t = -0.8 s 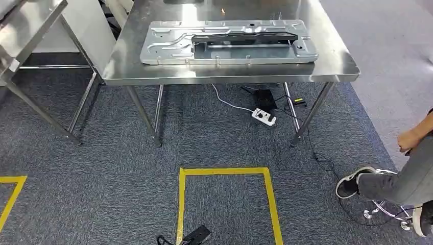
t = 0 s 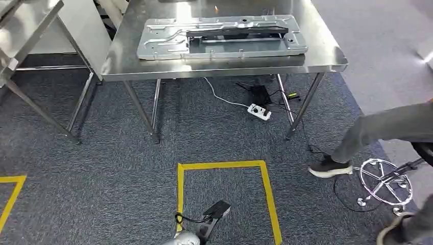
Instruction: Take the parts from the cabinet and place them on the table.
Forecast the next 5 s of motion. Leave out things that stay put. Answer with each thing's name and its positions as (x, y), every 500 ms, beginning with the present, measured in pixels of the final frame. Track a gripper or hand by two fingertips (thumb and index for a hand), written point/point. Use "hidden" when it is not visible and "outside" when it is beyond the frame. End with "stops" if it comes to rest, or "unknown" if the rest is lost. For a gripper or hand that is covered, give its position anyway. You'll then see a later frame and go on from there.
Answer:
rolling stool with chrome base: (399, 175) (367, 147) (334, 118) (296, 105) (260, 96) (224, 89) (189, 89) (153, 94) (121, 105) (83, 118) (55, 149)
black robot gripper: (222, 201)/(229, 209) (193, 205)/(199, 212) (164, 209)/(169, 215) (169, 221)/(174, 228) (177, 225)/(181, 232) (186, 222)/(191, 230) outside outside outside (145, 224)/(151, 230) (144, 227)/(149, 233)
person's left hand: outside outside (361, 117)/(361, 124) (304, 102)/(304, 108) (266, 91)/(268, 97) (242, 83)/(245, 88) outside outside outside (47, 122)/(42, 129) outside

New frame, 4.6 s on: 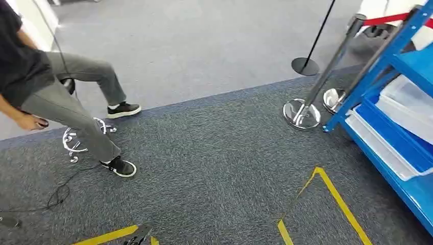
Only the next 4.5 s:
rolling stool with chrome base: (76, 120) (49, 156) (23, 192) hidden hidden hidden hidden hidden hidden hidden
black robot gripper: (145, 224)/(151, 230) (143, 228)/(149, 234) (142, 232)/(146, 239) (139, 226)/(143, 231) (138, 218)/(144, 222) (155, 233)/(161, 238) (151, 240)/(156, 244) (164, 236)/(170, 242) (150, 241)/(155, 244) (150, 236)/(156, 241)

